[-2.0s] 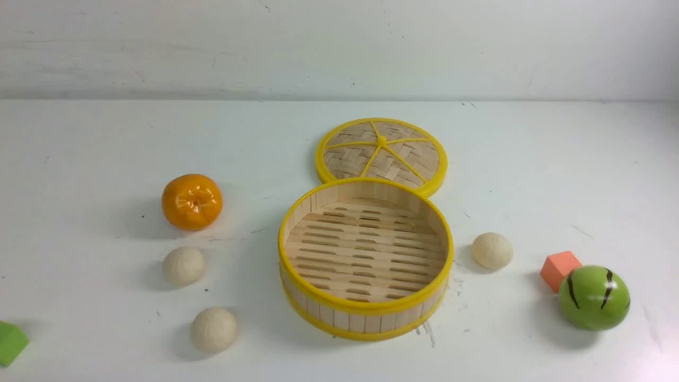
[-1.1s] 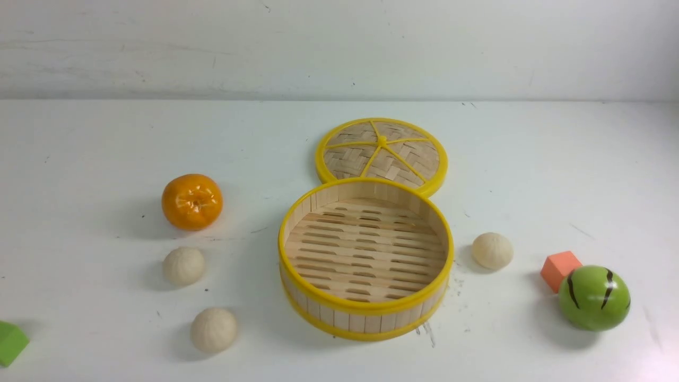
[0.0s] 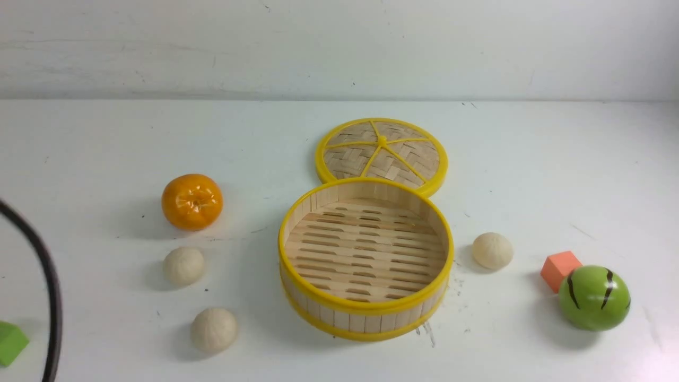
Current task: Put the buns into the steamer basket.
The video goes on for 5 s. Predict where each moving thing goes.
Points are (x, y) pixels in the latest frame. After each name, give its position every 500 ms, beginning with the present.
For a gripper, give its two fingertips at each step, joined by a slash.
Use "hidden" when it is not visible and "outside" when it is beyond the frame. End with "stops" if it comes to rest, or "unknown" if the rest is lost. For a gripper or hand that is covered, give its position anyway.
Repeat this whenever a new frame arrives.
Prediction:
white bun: (184, 266) (184, 266) (184, 266) (184, 266) (228, 256) (283, 244) (338, 231) stops
white bun: (214, 330) (214, 330) (214, 330) (214, 330) (214, 330) (214, 330) (214, 330) (214, 330) (214, 330) (229, 316) (310, 230)
robot's left gripper: outside (46, 242)/(78, 245) (154, 235)/(206, 243) (158, 255)/(205, 266) (197, 219)/(198, 219) (360, 177)/(362, 177) (324, 227)/(360, 239) (270, 123)/(322, 131) (168, 280)/(222, 285) (203, 328)/(230, 331) (293, 194)/(294, 194)

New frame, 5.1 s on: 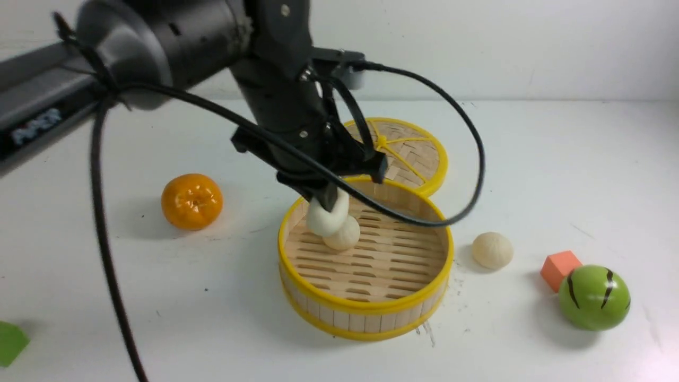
white bun: (327, 212) (337, 266) (336, 275) stops
white bun: (492, 250) (492, 250) (492, 250) (492, 250) (492, 250) (492, 250) (492, 250) (492, 250) (492, 250) (497, 250) (438, 216)
robot's left gripper: (324, 200)/(325, 200) (322, 273)/(361, 285) (310, 134)/(363, 144) (184, 212)/(214, 222) (154, 271)/(154, 271) (125, 275)/(125, 275) (126, 283)/(126, 283) (126, 290)/(126, 290) (129, 295)/(129, 295) (142, 303)/(142, 303) (143, 302)/(144, 303)
robot's right gripper: outside outside outside outside outside outside outside (616, 222)/(617, 222) (480, 231)/(514, 214) (481, 249)/(499, 240) (440, 184)/(443, 182)

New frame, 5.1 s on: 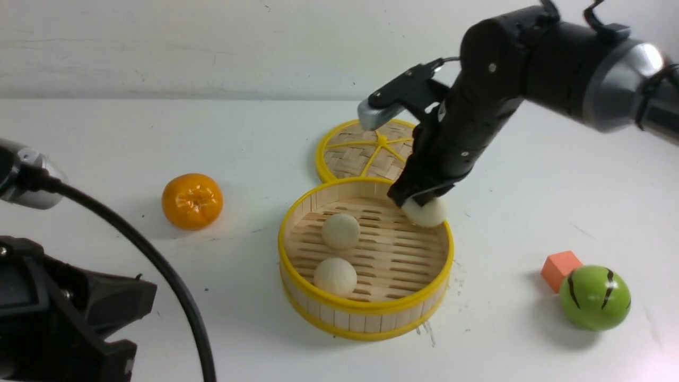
white bun: (423, 208) (394, 247) stops
robot's left gripper: (145, 296)/(147, 296) (149, 285)/(151, 286) (148, 285)/(152, 286) (147, 285)/(153, 287) (147, 284)/(153, 287) (147, 284)/(154, 287) (146, 284)/(155, 288) (146, 284)/(155, 288) (145, 284)/(156, 288) (144, 284)/(157, 289) (116, 239)/(124, 243)
robot's right gripper: (420, 195)/(422, 193) (376, 248)/(400, 230) (441, 144)/(460, 131) (576, 251)/(576, 251) outside outside outside outside stops

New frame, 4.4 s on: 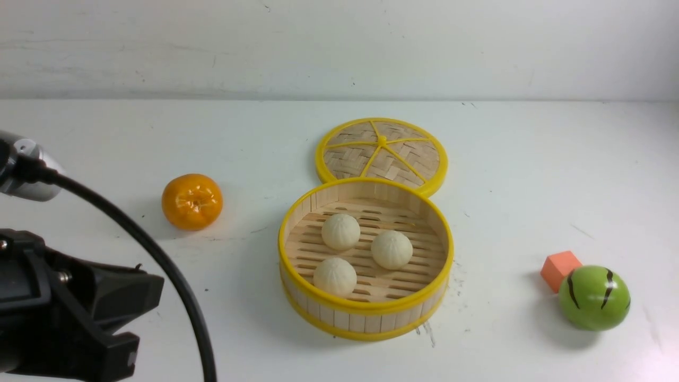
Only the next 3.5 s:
robot's left gripper: (145, 284)/(157, 288) (136, 247)/(149, 253) (19, 341)/(19, 341) outside outside stops

